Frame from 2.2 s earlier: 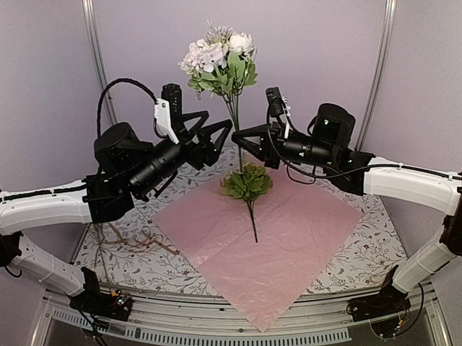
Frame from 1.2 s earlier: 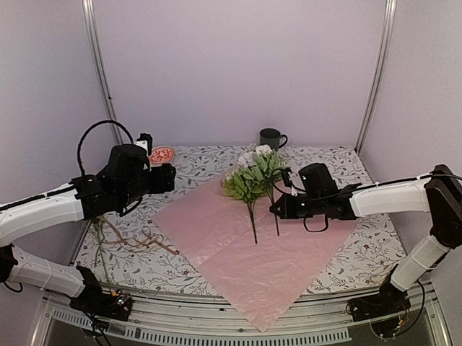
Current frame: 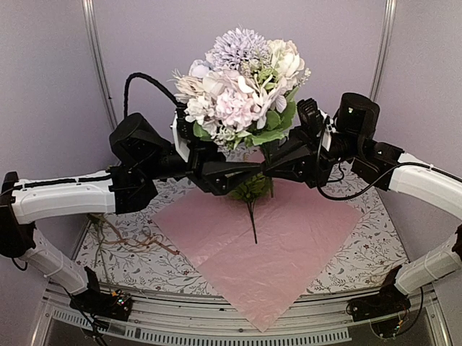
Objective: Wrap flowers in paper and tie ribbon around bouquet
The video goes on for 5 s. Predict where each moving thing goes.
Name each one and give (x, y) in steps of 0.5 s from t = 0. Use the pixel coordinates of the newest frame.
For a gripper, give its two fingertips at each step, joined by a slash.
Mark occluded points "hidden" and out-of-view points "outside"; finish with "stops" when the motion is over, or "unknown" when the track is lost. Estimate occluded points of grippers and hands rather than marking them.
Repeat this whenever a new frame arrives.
pastel mixed flower bunch: (243, 97) (250, 92) (257, 87) (259, 84) (264, 161) (265, 181) (269, 187) (293, 200) (298, 203) stops
robot's left gripper: (264, 130)/(262, 167) (276, 154)/(276, 155) (268, 125)/(269, 125) (255, 116)/(278, 132) (190, 165)/(217, 171) (174, 170)/(200, 172) (157, 173)/(183, 172) (110, 182)/(129, 176) (90, 191)/(107, 187) (92, 195)/(104, 194) (92, 180)/(106, 179)
robot's right gripper: (263, 171)/(262, 169) (263, 174)/(261, 172) (256, 153)/(260, 140) (259, 142)/(260, 142) (266, 205)/(266, 205) (264, 217)/(266, 219) (270, 213)/(280, 218) (284, 185)/(299, 187) (285, 184)/(301, 183) (284, 185)/(299, 183) (282, 188)/(297, 186)

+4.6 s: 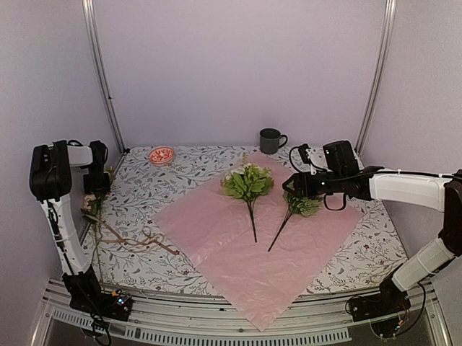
long white rose stem: (101, 200) (101, 199) (100, 190) (101, 135) (136, 69) (218, 83) (236, 97) (245, 90) (279, 66) (292, 75) (297, 90)
tan ribbon: (130, 239) (130, 239) (131, 239) (137, 238) (136, 231) stops
robot's left gripper: (91, 194)/(104, 192) (93, 181)/(105, 180) (103, 188)/(103, 188) (96, 118)/(96, 118) (125, 50)/(125, 50) (226, 79)/(226, 79) (241, 91)/(241, 91) (237, 84)/(238, 84) (215, 93)/(242, 107) (239, 161)/(247, 192) (269, 164)/(271, 183)
robot's right gripper: (283, 186)/(299, 184) (282, 187)/(297, 185) (281, 188)/(297, 185) (281, 181)/(296, 178) (269, 153)/(275, 142) (231, 145)/(236, 131) (233, 152)/(245, 140) (237, 149)/(238, 148) (263, 131)/(263, 130) (279, 134)/(278, 132) (276, 143)/(274, 142)

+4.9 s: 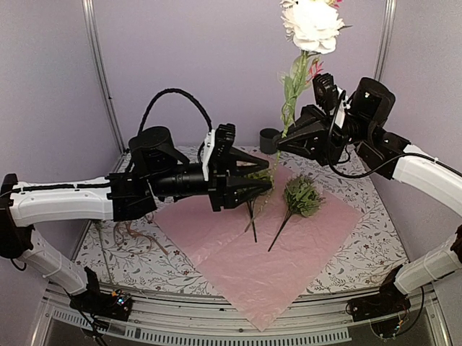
long white rose stem: (297, 90) (294, 92) (291, 95) (269, 105) (232, 158) (233, 191) (228, 201) stops
pink rose stem: (97, 223) (97, 223) (97, 223) (97, 223) (97, 223) (97, 223) (97, 223) (101, 224) (105, 226) (111, 226) (163, 214)
robot's left gripper: (268, 165)/(271, 184) (282, 172)/(282, 173) (274, 174)/(274, 174) (262, 160)/(263, 161) (232, 202)/(232, 202) (236, 224)/(240, 223) (213, 216)/(241, 212) (100, 179)/(120, 164) (93, 224)/(110, 211) (100, 218)/(101, 218) (110, 156)/(111, 155)
robot's right gripper: (276, 143)/(275, 141) (274, 145)/(273, 143) (269, 148)/(268, 147) (271, 152)/(260, 132) (261, 157)/(273, 151) (263, 158)/(276, 152) (264, 161)/(277, 155) (265, 169)/(278, 162) (266, 167)/(280, 160) stops

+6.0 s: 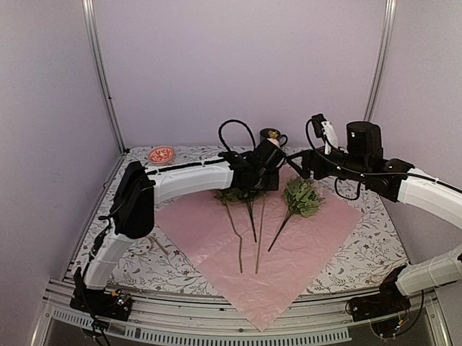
pastel mixed flower bunch: (298, 203) (298, 203) (292, 201) (279, 198) (277, 197) (277, 196) (276, 195) (278, 192) stops
long white rose stem: (225, 202) (225, 202) (226, 201) (229, 199) (229, 198) (228, 197) (227, 197) (227, 193) stops
pink rose stem: (265, 189) (269, 202) (268, 206) (261, 204) (258, 203) (258, 203) (258, 203) stops
pink wrapping paper: (257, 234) (257, 234) (256, 233) (255, 231) (254, 230) (254, 229) (253, 229) (253, 225) (253, 215) stops
robot's left gripper: (267, 181)/(267, 181) (259, 190)/(273, 190) (194, 179)/(203, 178) (209, 203)/(216, 203) (209, 195)/(220, 197) (246, 287)/(243, 308) (254, 294)/(246, 313) (248, 289)/(248, 289) (249, 254)/(249, 254) (247, 250)/(247, 250) (235, 221)/(237, 243)
robot's right gripper: (287, 159)/(305, 155) (294, 177)/(314, 175) (313, 190)/(333, 191) (299, 197)/(316, 197) (293, 193)/(312, 190) (264, 251)/(278, 242) (265, 264)/(277, 256) (263, 262)/(274, 255) (276, 244)/(281, 230) (272, 262)/(275, 234) (269, 243)/(269, 243)

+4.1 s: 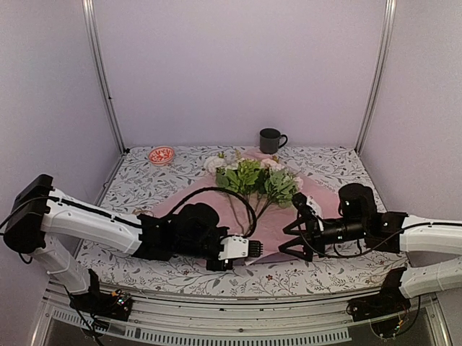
robot's left gripper: (248, 253)/(248, 253) (247, 252)/(247, 252) (229, 219)/(232, 244) (249, 212)/(255, 226) (250, 241)/(254, 252) (247, 241)/(252, 252) (244, 243)/(250, 253) (242, 244)/(247, 255) (233, 246)/(240, 256) (201, 253)/(210, 259) (273, 231)/(281, 240)
robot's right gripper: (279, 250)/(284, 232) (270, 259)/(272, 232) (273, 236)/(273, 236) (270, 216)/(270, 216) (279, 221)/(279, 221) (274, 205)/(274, 205) (305, 237)/(305, 238) (275, 228)/(275, 228) (298, 246)/(298, 246) (302, 245)/(302, 245) (305, 245)/(305, 245)

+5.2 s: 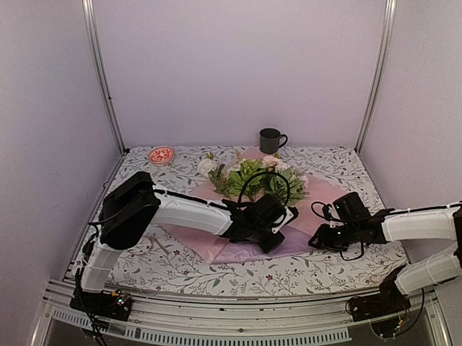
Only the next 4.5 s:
green leafy flower bunch: (246, 183) (246, 183) (246, 183) (246, 183) (246, 184) (245, 184) (241, 183) (237, 182) stops
pink wrapping paper: (254, 210) (254, 210) (252, 210) (246, 209) (239, 208) (237, 209) (232, 209) (227, 209) (222, 209) (222, 209)
robot's left gripper: (273, 235)/(280, 244) (274, 236)/(280, 244) (274, 235)/(280, 244) (274, 234)/(280, 243) (273, 235)/(279, 243) (271, 234)/(276, 240) (248, 213)/(254, 218) (232, 242)/(239, 245) (222, 237)/(228, 240) (218, 181)/(231, 191)
robot's right gripper: (310, 243)/(316, 244) (324, 228)/(336, 243) (318, 240)/(323, 247) (302, 227)/(303, 227) (293, 214)/(294, 214) (273, 232)/(274, 231) (270, 243)/(271, 243) (253, 233)/(254, 232) (238, 258)/(238, 257) (238, 258)/(238, 257)

